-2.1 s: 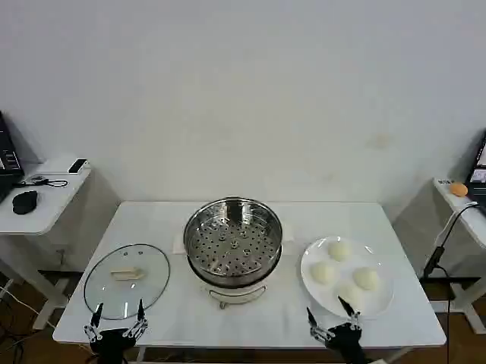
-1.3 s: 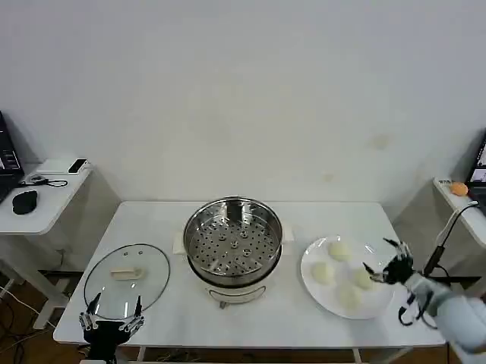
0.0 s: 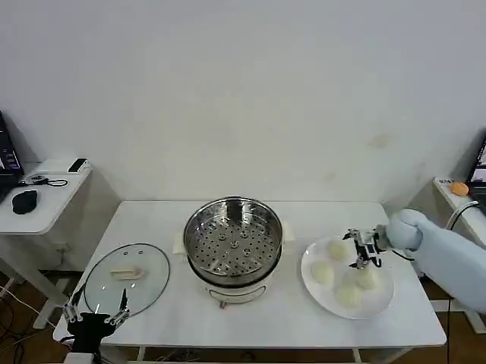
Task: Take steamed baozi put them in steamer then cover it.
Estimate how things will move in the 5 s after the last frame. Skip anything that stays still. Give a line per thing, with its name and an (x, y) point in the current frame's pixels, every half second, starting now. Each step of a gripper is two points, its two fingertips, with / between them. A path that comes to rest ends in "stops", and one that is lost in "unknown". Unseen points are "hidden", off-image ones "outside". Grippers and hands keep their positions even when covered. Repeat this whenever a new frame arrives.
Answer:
white baozi: (339, 250) (339, 250) (339, 250) (339, 248) (335, 209) (284, 185) (241, 198) (230, 214) (230, 218) (230, 221) (230, 222)
robot's left gripper: (89, 282)/(125, 285) (85, 281)/(121, 285) (84, 280)/(121, 284) (85, 281)/(122, 284) (87, 277)/(124, 281) (80, 275)/(117, 279) (73, 277)/(110, 281) (70, 278)/(108, 281) (70, 277)/(107, 280) (70, 275)/(107, 279) (76, 267)/(113, 272)
robot's right gripper: (342, 265)/(338, 243) (341, 263)/(337, 241) (341, 262)/(338, 247) (344, 252)/(340, 237) (322, 206)/(319, 190) (266, 192)/(260, 176) (237, 215)/(225, 203) (237, 225)/(223, 217) (242, 230)/(220, 221) (248, 210)/(226, 198) (304, 210)/(288, 190)

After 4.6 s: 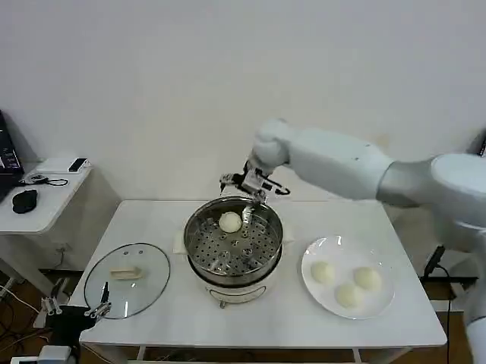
white baozi: (323, 272) (323, 272) (323, 272) (323, 272) (323, 272) (323, 272) (324, 268) (323, 244) (287, 212) (234, 216) (209, 233)
robot's left gripper: (71, 273)/(108, 277) (78, 265)/(114, 271) (86, 263)/(122, 269) (86, 265)/(121, 271) (86, 265)/(120, 271) (85, 265)/(120, 271) (85, 264)/(120, 270) (85, 261)/(121, 267) (83, 259)/(120, 265) (80, 256)/(117, 261) (79, 255)/(116, 261)
robot's right gripper: (253, 203)/(232, 189) (316, 218)/(301, 197) (341, 267)/(329, 243) (336, 280)/(327, 256) (328, 286)/(321, 263) (324, 288)/(318, 266) (325, 283)/(320, 264) (321, 249)/(317, 229) (275, 215)/(271, 193) (219, 236)/(216, 214) (205, 248)/(203, 227)

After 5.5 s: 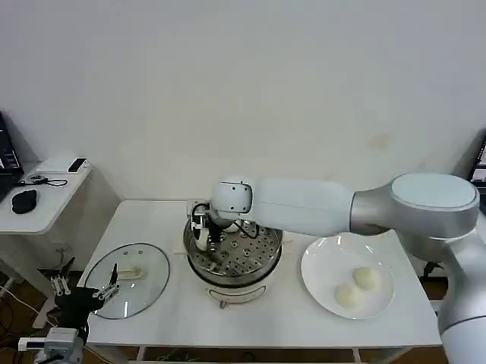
white baozi: (349, 296) (349, 296) (349, 296) (349, 296) (349, 296) (349, 296) (349, 296) (350, 288) (337, 269) (301, 234) (266, 216)
robot's left gripper: (80, 255)/(117, 260) (80, 254)/(117, 259) (92, 255)/(128, 261) (105, 257)/(139, 265) (105, 263)/(139, 270) (100, 264)/(134, 271) (100, 263)/(134, 270) (99, 263)/(133, 270) (100, 261)/(134, 269) (95, 261)/(130, 268) (84, 263)/(121, 270)
robot's right gripper: (204, 254)/(203, 230) (214, 242)/(212, 217) (280, 237)/(274, 211) (346, 270)/(337, 244) (360, 305)/(350, 278) (354, 307)/(345, 282) (352, 311)/(344, 288) (352, 307)/(345, 288) (342, 269)/(337, 250) (306, 221)/(301, 202) (263, 229)/(252, 210)

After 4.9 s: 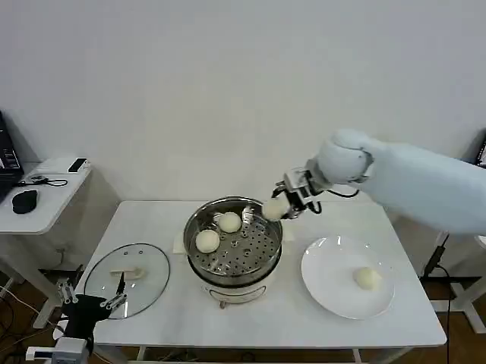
white baozi: (275, 209) (243, 238) (232, 261) stops
white baozi: (367, 278) (367, 278) (367, 278) (367, 278) (367, 278) (367, 278) (367, 278) (367, 278) (367, 278) (368, 278) (363, 265)
robot's left gripper: (88, 263)/(124, 269) (77, 267)/(114, 273) (73, 268)/(110, 273) (72, 266)/(109, 271) (75, 259)/(112, 265) (90, 254)/(126, 261) (102, 257)/(137, 265) (98, 261)/(134, 269) stops
robot's right gripper: (272, 224)/(263, 204) (245, 254)/(231, 238) (238, 273)/(221, 260) (242, 272)/(220, 256) (256, 245)/(238, 224) (322, 244)/(311, 219) (368, 276)/(360, 250) (377, 288)/(370, 264) (374, 294)/(368, 270) (371, 291)/(367, 272) (373, 286)/(369, 268)

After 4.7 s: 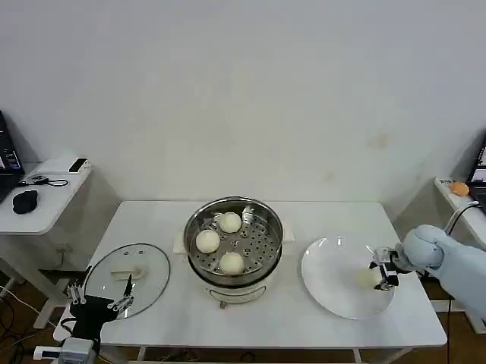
white baozi: (368, 278) (358, 253) (332, 234) (284, 224) (245, 218) (248, 231) (251, 235) stops
robot's left gripper: (97, 264)/(132, 271) (97, 263)/(132, 270) (97, 261)/(133, 269) (95, 260)/(132, 268) (90, 260)/(127, 267) (92, 260)/(128, 267) (91, 261)/(127, 268) (95, 259)/(130, 266) (96, 260)/(131, 266) (93, 261)/(126, 268) (95, 265)/(115, 279)
robot's right gripper: (372, 291)/(368, 272) (369, 273)/(365, 254) (334, 229)/(331, 210) (274, 216)/(273, 196) (246, 234)/(246, 215) (250, 243)/(250, 225) (252, 247)/(252, 223) (244, 229)/(248, 204) (230, 200)/(243, 175) (271, 184)/(296, 167) (344, 218)/(375, 211)

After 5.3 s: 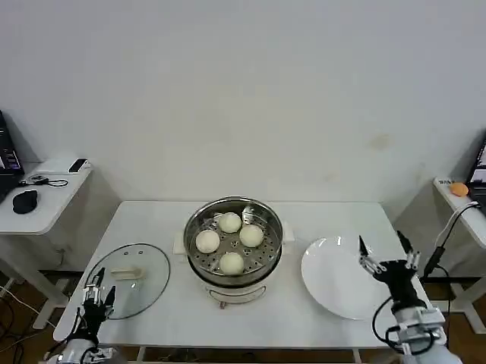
glass lid with cream handle: (127, 281) (127, 281) (127, 281) (118, 275) (109, 269) (112, 259) (134, 243) (165, 231) (201, 226) (221, 228) (229, 233)
robot's left gripper: (110, 271)/(119, 287) (121, 260)/(125, 276) (128, 253)/(130, 268) (127, 258)/(127, 258) (119, 252)/(119, 252) (102, 233)/(102, 233) (119, 209)/(119, 209) (166, 208)/(166, 208) (203, 200)/(203, 200) (226, 205)/(226, 205) (236, 210)/(236, 210)
robot's right gripper: (365, 233)/(398, 230) (380, 250)/(414, 249) (386, 259)/(421, 258) (384, 262)/(418, 262) (379, 263)/(414, 262) (371, 266)/(405, 264) (363, 271)/(395, 267) (357, 277)/(388, 273) (352, 281)/(383, 277) (348, 284)/(378, 280) (345, 286)/(374, 281)

